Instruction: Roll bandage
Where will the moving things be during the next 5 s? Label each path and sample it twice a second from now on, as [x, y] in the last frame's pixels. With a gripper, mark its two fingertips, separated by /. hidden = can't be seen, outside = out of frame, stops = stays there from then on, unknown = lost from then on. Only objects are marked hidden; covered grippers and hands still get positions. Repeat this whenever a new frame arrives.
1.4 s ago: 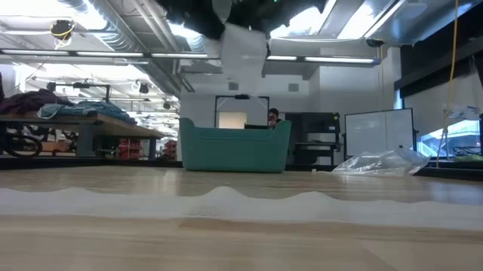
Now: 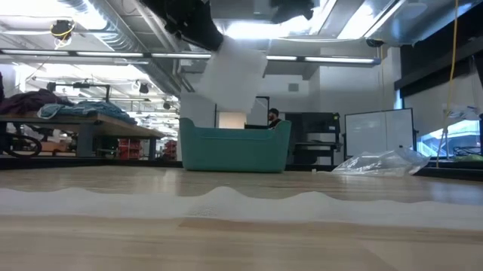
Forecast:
white gauze bandage: [232, 73] [244, 51] [255, 28] [266, 6] [263, 6] hidden [252, 4] [257, 5] [247, 19] [225, 30] [217, 35]
robot's left gripper: [228, 58]/[229, 57] outside outside outside outside outside outside outside outside outside outside
robot's right gripper: [275, 4]/[274, 21] outside/[308, 20] outside/[296, 3] outside outside outside [253, 10]/[256, 18] outside/[269, 9] outside/[300, 9] outside outside

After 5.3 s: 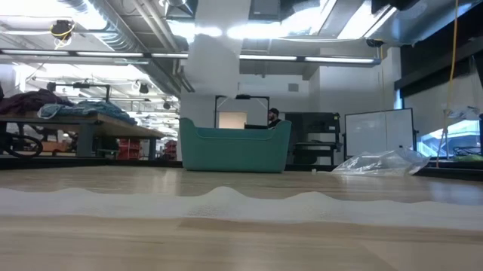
white gauze bandage: [216, 39] [221, 39] [239, 40] [239, 41] [226, 41] [216, 41] [221, 41] [226, 41] [250, 42] [232, 41] [220, 42]
robot's right gripper: outside outside outside outside [255, 6]/[249, 23] [249, 18]/[245, 32] outside/[219, 15] [229, 10]/[228, 11] outside [242, 10]/[241, 18] [238, 12]/[236, 28]

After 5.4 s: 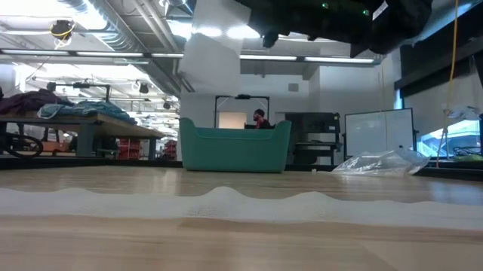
white gauze bandage: [215, 40] [241, 39] [267, 31] hidden hidden hidden [258, 15] [257, 11] [255, 22] [237, 37] [232, 23]
robot's right gripper: outside/[220, 4] [237, 4]/[237, 5] outside outside outside outside [243, 35]/[248, 49] [243, 20]/[247, 37] [245, 17]/[253, 37] [264, 24]/[271, 46] [305, 2]/[304, 22]

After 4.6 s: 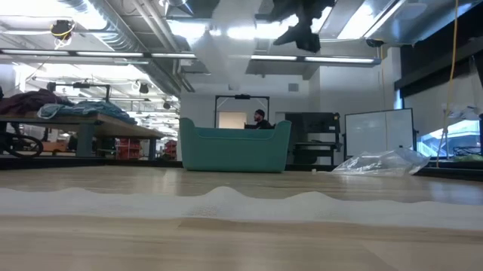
white gauze bandage: [228, 38] [233, 20] [239, 14] [245, 13] [252, 9] [252, 7] [248, 6] [243, 5] [223, 8] [221, 13] [216, 19]
robot's right gripper: [269, 20]/[275, 42] outside/[300, 8] outside/[283, 17] outside outside outside [231, 5]/[227, 15] [245, 10]/[240, 19] [269, 5]/[265, 13] outside/[251, 3] outside/[235, 9]

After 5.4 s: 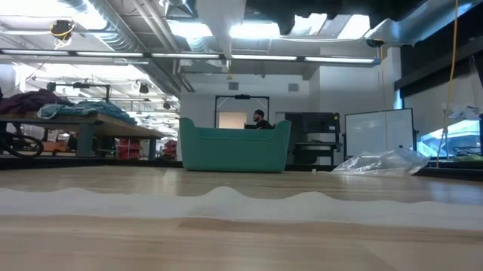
white gauze bandage: [220, 18] [219, 20] [240, 23] [247, 26] [240, 28] [228, 29] [234, 22] [258, 7] hidden hidden [252, 6]
robot's right gripper: outside outside outside outside outside [233, 9]/[230, 19] [232, 4]/[232, 5] outside outside outside outside/[251, 9]

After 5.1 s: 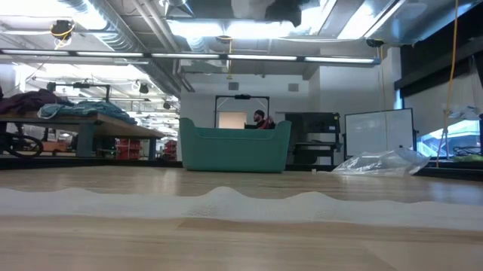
white gauze bandage: [252, 6] [254, 12] [248, 10] hidden hidden hidden hidden hidden [263, 9] [258, 9] [251, 8]
robot's right gripper: [249, 4]/[252, 23] [255, 17]/[259, 39] [263, 25]/[267, 45] [289, 15]/[288, 34] outside outside outside outside [261, 11]/[261, 12] [267, 35]/[267, 40] outside/[291, 10]

